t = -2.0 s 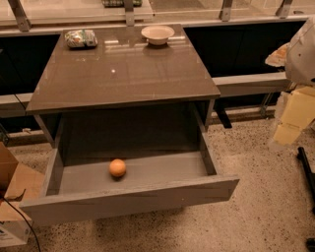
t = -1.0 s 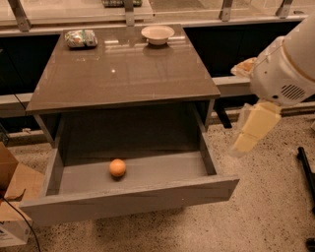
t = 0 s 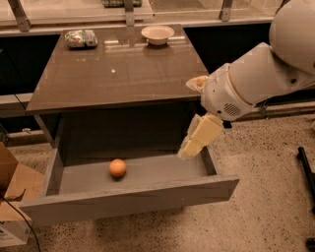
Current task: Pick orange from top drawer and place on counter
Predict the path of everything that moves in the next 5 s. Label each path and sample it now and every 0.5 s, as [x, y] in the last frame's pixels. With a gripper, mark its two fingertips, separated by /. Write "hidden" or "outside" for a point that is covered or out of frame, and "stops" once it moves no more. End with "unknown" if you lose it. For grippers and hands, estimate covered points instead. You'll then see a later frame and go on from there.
robot gripper: [182, 157]/[187, 84] [165, 159]/[172, 89] [146, 162]/[154, 97] [135, 168]/[144, 109] [127, 173]/[137, 118] [126, 173]/[137, 119] [121, 176]/[134, 123] [119, 177]/[134, 128] [114, 179]/[131, 133] [111, 179]/[127, 140] [108, 179]/[122, 149]

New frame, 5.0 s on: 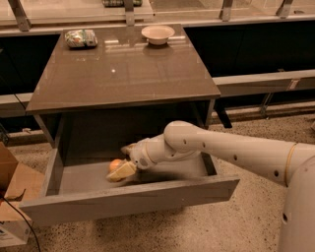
orange: [118, 168] [118, 168] [120, 170] [127, 155] [137, 131] [144, 102] [144, 70] [138, 59] [137, 63] [137, 70] [132, 76]
robot gripper: [108, 179]/[122, 149] [111, 176]/[118, 158] [112, 177]/[119, 161] [119, 162]/[126, 146] [129, 139]/[136, 120] [136, 111]/[143, 90] [136, 80]/[142, 59] [131, 69]/[137, 48] [130, 72]/[136, 53] [131, 78]/[136, 60] [125, 85]/[132, 68]

